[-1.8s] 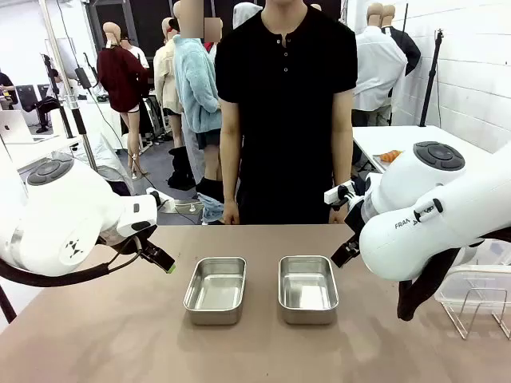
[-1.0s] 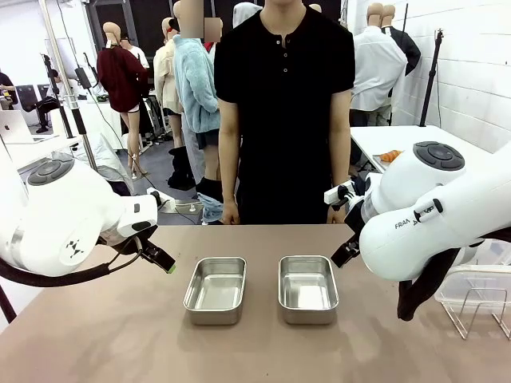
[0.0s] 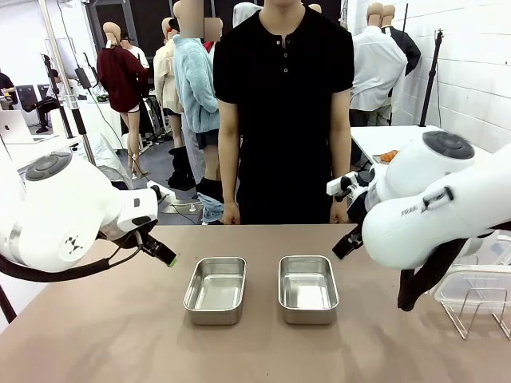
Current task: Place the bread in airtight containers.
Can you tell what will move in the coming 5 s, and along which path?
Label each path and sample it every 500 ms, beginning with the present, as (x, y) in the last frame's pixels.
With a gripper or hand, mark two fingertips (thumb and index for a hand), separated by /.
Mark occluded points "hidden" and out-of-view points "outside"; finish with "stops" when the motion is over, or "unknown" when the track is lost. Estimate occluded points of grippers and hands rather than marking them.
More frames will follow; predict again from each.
perforated metal tray: (422, 169) (422, 169) (422, 169) (422, 169) (422, 169) (423, 167) (431, 154) (405, 156) (333, 169) (292, 175) (282, 177)
golden croissant: hidden (410, 164) (410, 164) (410, 164) (410, 164) (412, 161) (422, 147) (404, 147) (336, 160) (296, 167) (288, 167)
golden croissant: (394, 156) (394, 156) (394, 156) (394, 156) (394, 156) (398, 153) (414, 139) (419, 140) (371, 156) (336, 164) (329, 165)
metal tongs: hidden hidden (431, 176) (431, 176) (431, 176) (431, 174) (428, 160) (385, 158) (294, 163) (247, 167) (239, 169)
hand on the left: (238, 226)/(232, 233) (245, 227)/(239, 235) (297, 225)/(291, 233) (367, 200)/(364, 208) (425, 180)/(424, 188) (429, 178)/(429, 186) (419, 169)/(416, 177) (362, 163)/(358, 172) (270, 164)/(263, 172) (227, 166)/(218, 172) (218, 167)/(209, 173)
hand on the right: (331, 223)/(337, 230) (345, 221)/(352, 225) (359, 201)/(363, 207) (370, 174)/(373, 179) (379, 152)/(383, 157) (387, 150)/(390, 155) (407, 133)/(410, 138) (420, 131)/(427, 136) (383, 151)/(392, 156) (352, 163)/(360, 169) (345, 164)/(353, 170)
robot's left gripper: (173, 262)/(148, 247) (171, 219)/(143, 211) (158, 200)/(133, 194) (155, 204)/(130, 197) stops
robot's right gripper: (364, 236)/(338, 253) (405, 194)/(377, 204) (433, 174)/(409, 181) (426, 172)/(403, 180) stops

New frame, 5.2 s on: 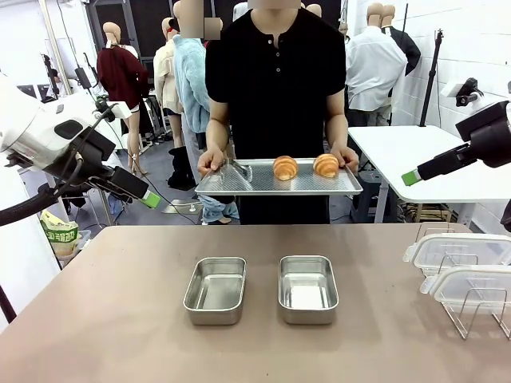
hand on the left: (215, 168)/(206, 173) (224, 168)/(215, 173) (224, 166)/(216, 171) (224, 164)/(216, 170) (224, 164)/(216, 170) (223, 164)/(215, 169) (221, 164)/(213, 170) stops
hand on the right: (342, 164)/(350, 171) (349, 165)/(357, 170) (347, 164)/(355, 169) (345, 163)/(353, 168) (343, 163)/(351, 168) (342, 161)/(350, 167) (340, 161)/(348, 166) (337, 161)/(345, 166) (334, 160)/(342, 166) stops
robot's left gripper: (155, 204)/(130, 197) (156, 204)/(131, 198) (191, 216)/(160, 217) (188, 236)/(154, 241) (187, 260)/(149, 268) (186, 266)/(148, 272) (184, 278)/(148, 276) (184, 279)/(148, 276) (192, 289)/(157, 287) (201, 288)/(167, 286) (201, 280)/(169, 276)
robot's right gripper: (428, 171)/(405, 180) (428, 172)/(404, 180) (384, 193)/(352, 195) (360, 225)/(326, 229) (364, 239)/(329, 245) (368, 242)/(332, 247) (362, 239)/(327, 244) (363, 240)/(327, 245) (357, 268)/(318, 268) (356, 289)/(318, 287) (354, 283)/(318, 281)

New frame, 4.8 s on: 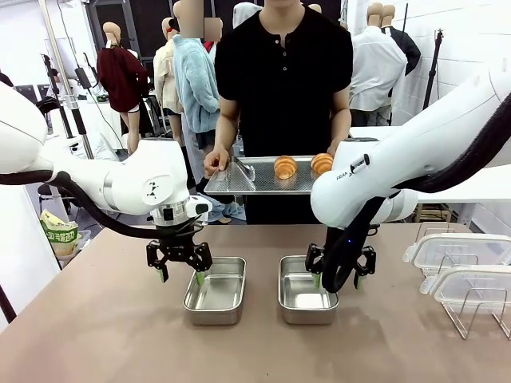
stainless steel container: (215, 290) (215, 290) (215, 290) (215, 290) (212, 290) (206, 291) (204, 287) (204, 279) (199, 256) (196, 242) (196, 240)
stainless steel container: (307, 290) (307, 290) (307, 290) (307, 290) (311, 290) (314, 289) (318, 284) (323, 276) (345, 246) (358, 227) (361, 221)
robot's left gripper: (201, 284)/(168, 282) (203, 278)/(171, 275) (203, 283)/(171, 281) (203, 289)/(174, 287) (197, 290)/(183, 290) (189, 289)/(188, 289) (190, 287)/(189, 287) (189, 278)/(187, 278) (181, 257)/(180, 257) (177, 237)/(175, 237) (178, 238)/(176, 238)
robot's right gripper: (354, 287)/(317, 285) (353, 280)/(318, 279) (351, 284)/(316, 282) (353, 288)/(320, 286) (344, 290)/(330, 289) (338, 288)/(337, 288) (338, 288)/(337, 288) (346, 277)/(344, 277) (370, 244)/(369, 244) (380, 227)/(379, 227) (381, 220)/(380, 220)

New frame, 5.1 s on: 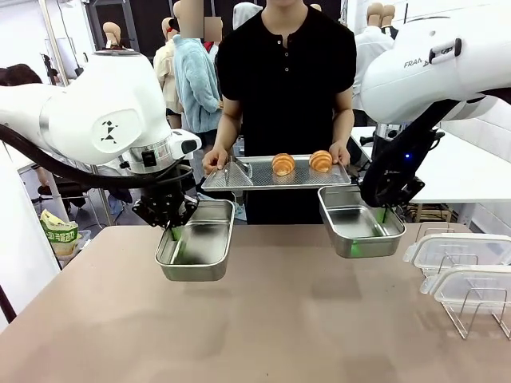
perforated metal tray: (276, 172) (276, 172) (276, 177) (279, 179) (285, 182) (295, 186) (299, 188) (293, 184) (273, 174) stops
golden croissant: (283, 164) (283, 164) (282, 168) (283, 170) (292, 160) (320, 167) (346, 209) (348, 222) (348, 222) (348, 223) (346, 227)
golden croissant: (320, 161) (320, 161) (320, 163) (321, 164) (326, 164) (333, 165) (336, 165) (331, 163) (312, 159) (306, 160) (312, 160)
metal tongs: (238, 168) (239, 168) (236, 169) (255, 158) (271, 142) (294, 141) (317, 152) (282, 138) (254, 167) (248, 170) (252, 168)
hand on the left: (220, 168)/(211, 172) (220, 168)/(211, 172) (241, 166)/(224, 172) (256, 151)/(243, 159) (263, 130)/(255, 143) (279, 120)/(272, 137) (305, 124)/(294, 141) (270, 123)/(261, 136) (242, 160)/(235, 170) (237, 163)/(230, 173) (243, 161)/(234, 172)
hand on the right: (335, 162)/(343, 166) (335, 162)/(343, 166) (334, 164)/(343, 168) (334, 164)/(343, 168) (338, 163)/(346, 167) (345, 162)/(353, 166) (347, 163)/(356, 167) (342, 161)/(350, 165) (324, 159)/(333, 163) (319, 160)/(328, 164) (326, 160)/(335, 164)

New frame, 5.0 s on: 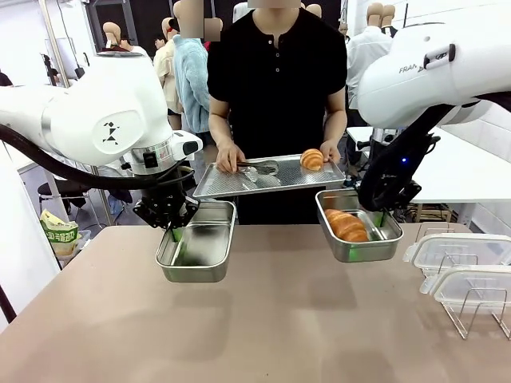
stainless steel container: (359, 226) (341, 251) (327, 279) (329, 286) (333, 292) (335, 296) stops
golden croissant: (346, 227) (331, 254) (318, 282) (319, 290) (322, 295) (325, 298) stops
robot's right gripper: (379, 225)/(378, 225) (361, 248)/(359, 248) (347, 278)/(346, 278) (348, 285)/(347, 285) (355, 293)/(354, 293) (358, 293)/(350, 293) (371, 288)/(343, 288) (377, 287)/(340, 288) (377, 287)/(339, 288) (377, 287)/(339, 287) (394, 260)/(354, 262)

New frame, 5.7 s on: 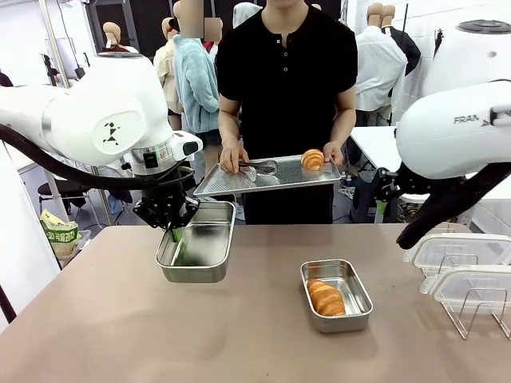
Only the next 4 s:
perforated metal tray: (269, 175) (265, 177) (260, 180) (264, 184) (272, 189) (276, 193) (283, 190) (289, 188) (294, 186)
golden croissant: (312, 160) (308, 162) (303, 165) (307, 168) (315, 166) (303, 173) (263, 194) (224, 215) (208, 237)
metal tongs: (251, 168) (262, 157) (274, 147) (280, 150) (282, 150) (283, 157) (254, 164) (224, 170) (215, 175)
hand on the left: (247, 161)/(236, 172) (257, 149)/(248, 160) (266, 137)/(260, 148) (272, 139)/(267, 152) (274, 137)/(267, 153) (276, 142)/(268, 154) (252, 144)/(240, 156) (229, 145)/(212, 158) (226, 150)/(204, 157)
hand on the right: (327, 160)/(336, 164) (322, 163)/(332, 167) (318, 165)/(327, 169) (318, 166)/(328, 171) (322, 164)/(331, 169) (321, 163)/(331, 167) (328, 162)/(337, 166) (334, 162)/(344, 164) (338, 161)/(347, 163)

